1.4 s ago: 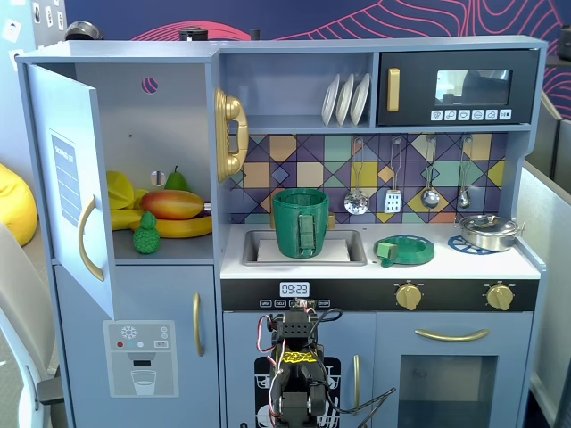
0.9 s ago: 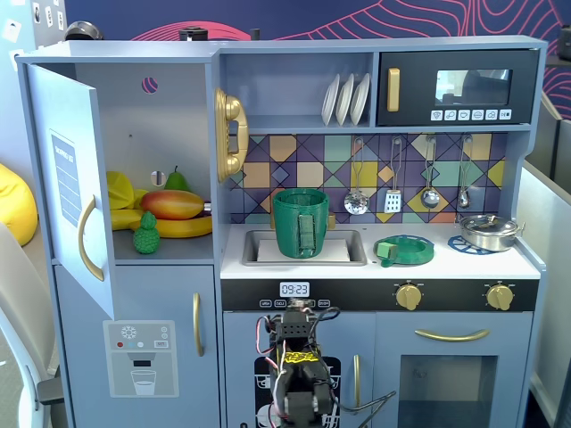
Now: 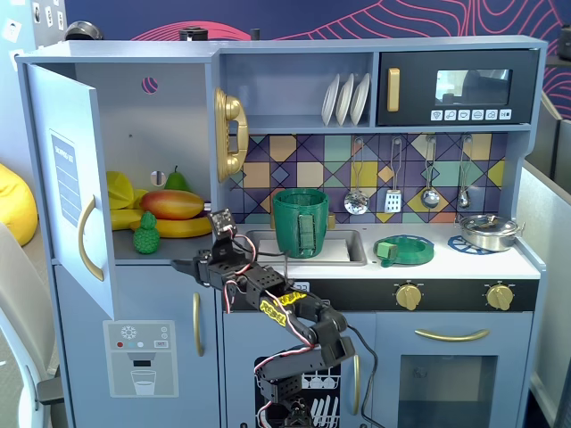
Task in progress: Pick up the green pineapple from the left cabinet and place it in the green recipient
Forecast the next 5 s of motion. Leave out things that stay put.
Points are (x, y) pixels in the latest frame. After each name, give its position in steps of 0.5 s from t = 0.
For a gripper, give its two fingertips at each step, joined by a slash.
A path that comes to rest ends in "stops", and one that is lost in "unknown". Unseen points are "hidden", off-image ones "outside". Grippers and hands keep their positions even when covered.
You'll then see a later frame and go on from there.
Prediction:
green toy pineapple: (146, 234) (146, 234) (146, 234) (146, 234) (146, 234) (150, 233) (156, 228) (217, 213) (277, 199) hidden hidden
gripper: (190, 241)/(192, 256) (183, 227)/(185, 262) (174, 223)/(176, 257) (165, 223)/(167, 257) (156, 223)/(158, 255) (151, 224)/(152, 234) (150, 218)/(154, 227) (232, 193)/(235, 201) (303, 164)/(304, 172) (312, 161)/(313, 171) (312, 160)/(311, 191)

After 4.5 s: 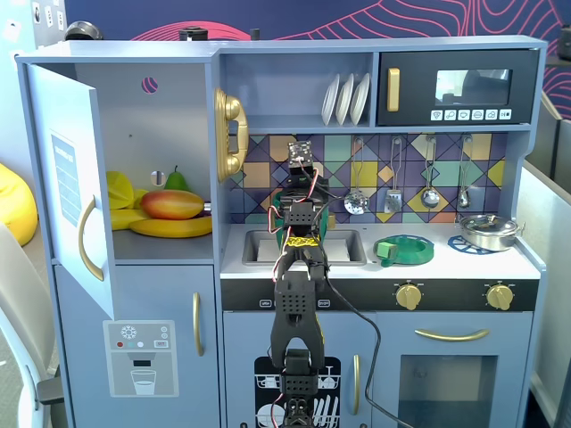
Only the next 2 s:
gripper: (312, 161)/(313, 171) (312, 160)/(311, 191) (308, 231)/(305, 265) (309, 347)/(306, 369) (306, 387)/(305, 397)

